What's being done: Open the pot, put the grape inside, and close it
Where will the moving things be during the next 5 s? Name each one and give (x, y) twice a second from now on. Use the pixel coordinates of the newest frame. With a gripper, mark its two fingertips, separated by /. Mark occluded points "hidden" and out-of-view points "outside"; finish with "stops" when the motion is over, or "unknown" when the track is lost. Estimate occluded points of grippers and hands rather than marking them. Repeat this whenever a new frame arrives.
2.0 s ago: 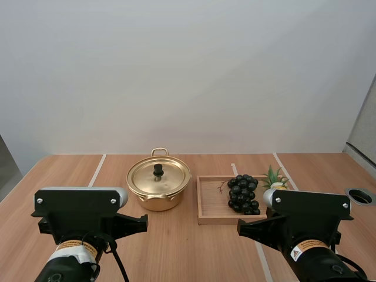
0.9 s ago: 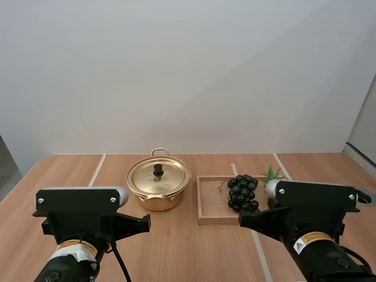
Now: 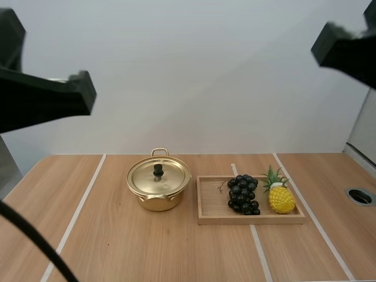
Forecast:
robot's left gripper: (4, 21)/(4, 21) outside outside (6, 14)/(78, 23) (74, 51)/(117, 60) (99, 95)/(129, 111) (126, 129)/(145, 146) (141, 147)/(157, 162) (158, 147)/(173, 161) (155, 153)/(170, 166) (153, 160)/(167, 173)
robot's right gripper: outside outside outside outside (277, 61)/(321, 60) (271, 109)/(308, 103) (268, 113)/(304, 105) (266, 113)/(301, 104) (262, 117)/(297, 107) stops

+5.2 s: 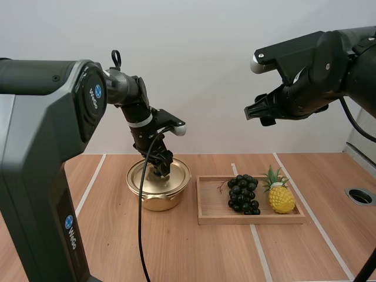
gold pot lid with black knob: (159, 175) (154, 133) (150, 91) hidden hidden hidden hidden hidden hidden hidden hidden
robot's left gripper: (153, 160)/(167, 173) (158, 167)/(163, 172) (152, 112)/(159, 117) outside outside outside stops
robot's right gripper: (261, 115)/(296, 106) (261, 115)/(296, 106) (260, 109)/(295, 100) (260, 107)/(294, 98) (253, 105)/(287, 98) (233, 140)/(262, 138) (230, 169)/(256, 170) (230, 181)/(256, 182) (230, 182)/(256, 183) (229, 193)/(254, 194) (232, 195)/(252, 196)

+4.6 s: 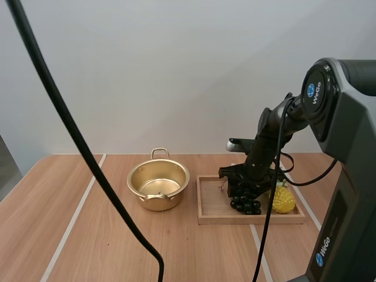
bunch of dark grapes: (244, 194) (246, 194) (247, 183) (246, 148) (212, 120) (164, 127) (149, 154) (156, 170) (160, 175) (157, 179) (156, 180)
robot's right gripper: (229, 194)/(254, 195) (232, 195)/(251, 196) (234, 189)/(251, 190) (238, 149)/(253, 147) (205, 127)/(218, 122) (150, 136)/(162, 130) (141, 168)/(151, 161) (150, 180)/(159, 174) (158, 186)/(167, 181) (158, 195)/(166, 190) (157, 196)/(165, 191)

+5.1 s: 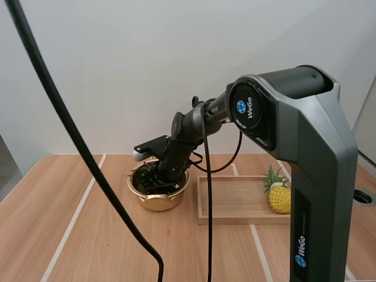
robot's right gripper: (153, 199)/(168, 190) (150, 197)/(170, 186) (146, 159)/(168, 149) (179, 80)/(209, 70) (223, 63)/(260, 52) (222, 68)/(263, 55) (231, 146)/(268, 126) (255, 135)/(255, 135) stops

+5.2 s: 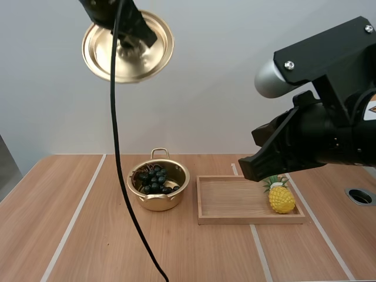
gold pot lid with black knob: (128, 46) (139, 127) (150, 155) (154, 165) (157, 171) (158, 171) (158, 173) stops
robot's left gripper: (125, 24)/(136, 33) (140, 114)/(147, 121) (151, 142)/(157, 148) (157, 160)/(162, 165) (158, 160)/(163, 165) (160, 162)/(165, 167) (160, 162)/(165, 167) (160, 166)/(165, 170) (159, 168)/(164, 173) (158, 168)/(163, 173) (152, 162)/(167, 175)
robot's right gripper: (255, 135)/(255, 135) (255, 135)/(255, 135) (255, 135)/(255, 135) (255, 135)/(255, 135) (255, 135)/(255, 135) (255, 135)/(255, 135) (255, 135)/(255, 135) (254, 135)/(254, 135) (253, 135)/(253, 135) (248, 135)/(248, 135) (248, 135)/(248, 135)

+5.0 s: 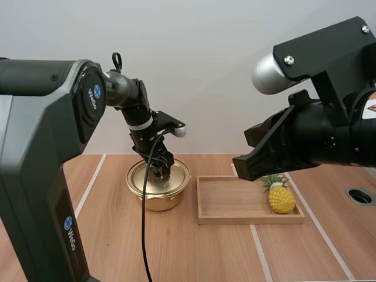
robot's left gripper: (152, 162)/(167, 175) (145, 101)/(164, 117) outside/(148, 21) outside (25, 16)/(25, 17) (41, 91)/(41, 91) (82, 150)/(82, 150) (98, 175)/(98, 175) (104, 192)/(104, 192) (105, 202)/(105, 202) (104, 202)/(104, 202)
robot's right gripper: (248, 135)/(248, 135) (248, 135)/(248, 135) (248, 135)/(248, 135) (281, 132)/(281, 132) (326, 115)/(326, 115) (328, 103)/(328, 103) (297, 147)/(297, 147) (283, 191)/(283, 191) (278, 205)/(278, 205) (275, 214)/(275, 214) (275, 212)/(275, 212)

